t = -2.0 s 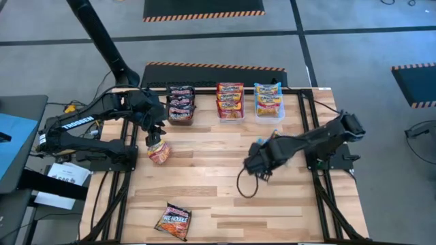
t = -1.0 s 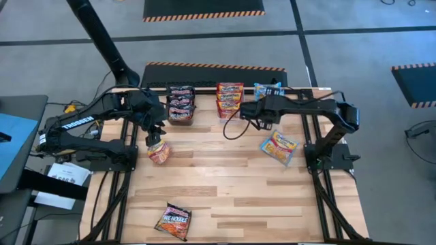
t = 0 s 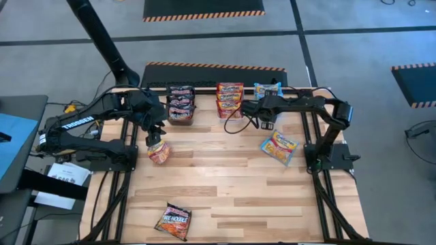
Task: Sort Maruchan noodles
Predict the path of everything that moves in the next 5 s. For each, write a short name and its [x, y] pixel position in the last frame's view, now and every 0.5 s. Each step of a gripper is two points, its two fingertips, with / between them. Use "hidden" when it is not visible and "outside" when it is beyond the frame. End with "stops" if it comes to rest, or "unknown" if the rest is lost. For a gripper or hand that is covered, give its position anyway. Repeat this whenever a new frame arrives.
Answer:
robot's left gripper: [165, 126]/[166, 133] [165, 126]/[166, 133] [165, 126]/[166, 133] [164, 127]/[166, 133] [164, 132]/[165, 138] [167, 148]/[167, 155] [173, 174]/[172, 182] [172, 195]/[170, 203] [175, 202]/[172, 210] [180, 206]/[176, 213] [180, 209]/[177, 216]
robot's right gripper: [272, 107]/[272, 105] [271, 109]/[272, 103] [272, 117]/[274, 111] [273, 118]/[275, 113] [263, 127]/[265, 122] [258, 144]/[261, 138] [258, 151]/[261, 144] [256, 151]/[258, 145] stops

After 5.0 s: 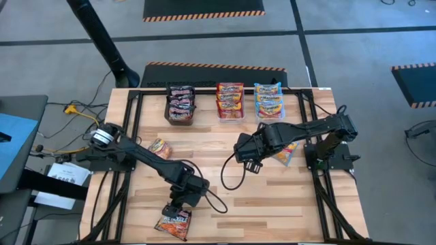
black Fire Noodle packet: [174, 222] [174, 222] [174, 222] [174, 222] [174, 222] [174, 222] [174, 222] [174, 223] [173, 223] [176, 209] [180, 193]
robot's left gripper: [180, 209]/[177, 216] [179, 209]/[175, 215] [175, 203]/[171, 209] [181, 194]/[177, 200] [180, 196]/[177, 203] [178, 205]/[175, 212] [179, 207]/[175, 214] [177, 210]/[174, 217] [177, 214]/[176, 214] [177, 208]/[177, 208] [182, 184]/[182, 184]

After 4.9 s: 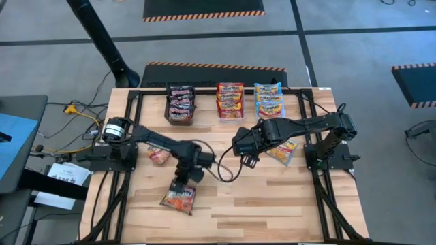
black Fire Noodle packet: [179, 197] [184, 178] [187, 168] stops
robot's left gripper: [181, 188]/[181, 188] [186, 168]/[186, 168] [187, 159]/[187, 159] [187, 157]/[187, 160] [189, 147]/[189, 151] [174, 153]/[175, 158] [171, 159]/[172, 164] [166, 149]/[167, 155] [153, 156]/[156, 162] [158, 163]/[161, 169] [170, 165]/[174, 169]

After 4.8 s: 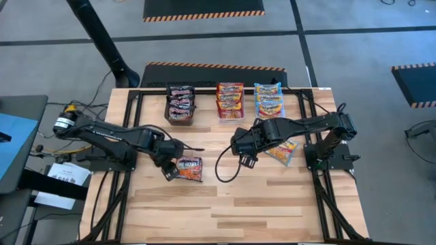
robot's left gripper: [169, 167]/[172, 171] [178, 167]/[181, 170] [176, 165]/[180, 168] [178, 165]/[182, 168] [180, 166]/[180, 166] [180, 166]/[180, 166] [180, 166]/[180, 166] [182, 164]/[182, 164] [182, 163]/[182, 163] stops
robot's right gripper: [247, 148]/[249, 141] [246, 148]/[248, 142] [246, 148]/[248, 142] [245, 148]/[248, 142] [244, 160]/[247, 154] [220, 168]/[223, 164] [209, 167]/[213, 164] [202, 168]/[208, 166] [199, 170]/[204, 170] [198, 164]/[204, 164] [200, 161]/[205, 162]

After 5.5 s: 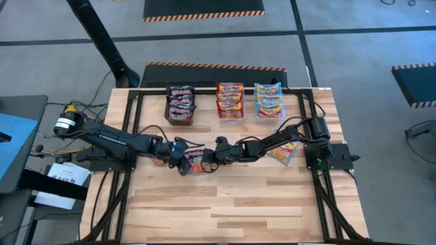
black Fire Noodle packet: [196, 161] [196, 161] [196, 163] [196, 169] [194, 169] [195, 167] [197, 165] [196, 163] [196, 162] [196, 162] [193, 149]
robot's left gripper: [190, 162]/[190, 162] [190, 159]/[190, 159] [190, 160]/[192, 163] [196, 155]/[198, 158] [194, 154]/[195, 157] [191, 157]/[192, 160] [192, 158]/[192, 161] [194, 156]/[194, 160] [195, 157]/[195, 158] [194, 158]/[194, 158] [189, 148]/[189, 148]
robot's right gripper: [202, 158]/[205, 159] [203, 158]/[204, 158] [203, 159]/[203, 159] [203, 163]/[203, 163] [202, 162]/[202, 162] [201, 160]/[201, 160] [203, 158]/[203, 158] [202, 156]/[202, 156] [200, 155]/[200, 155] [199, 155]/[201, 152] [199, 146]/[201, 141]

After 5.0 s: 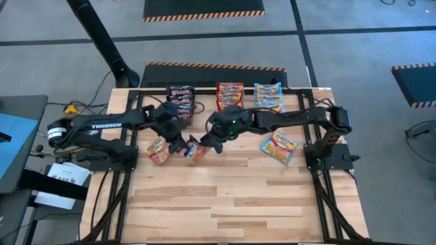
black Fire Noodle packet: [193, 149] [183, 120] [179, 109] stops
robot's left gripper: [189, 148]/[189, 148] [178, 121]/[178, 121] [169, 104]/[169, 104] [169, 102]/[169, 102] [171, 106]/[171, 106] [174, 108]/[174, 108] [177, 106]/[177, 107] [176, 103]/[176, 108] [176, 103]/[177, 108] [185, 108]/[186, 112] [191, 119]/[191, 123]
robot's right gripper: [199, 146]/[201, 141] [200, 142]/[201, 136] [201, 143]/[202, 137] [202, 144]/[202, 138] [204, 145]/[205, 140] [205, 151]/[205, 145] [206, 152]/[206, 146] [206, 152]/[207, 146] [206, 151]/[207, 145] [207, 152]/[208, 146] [209, 158]/[210, 152]

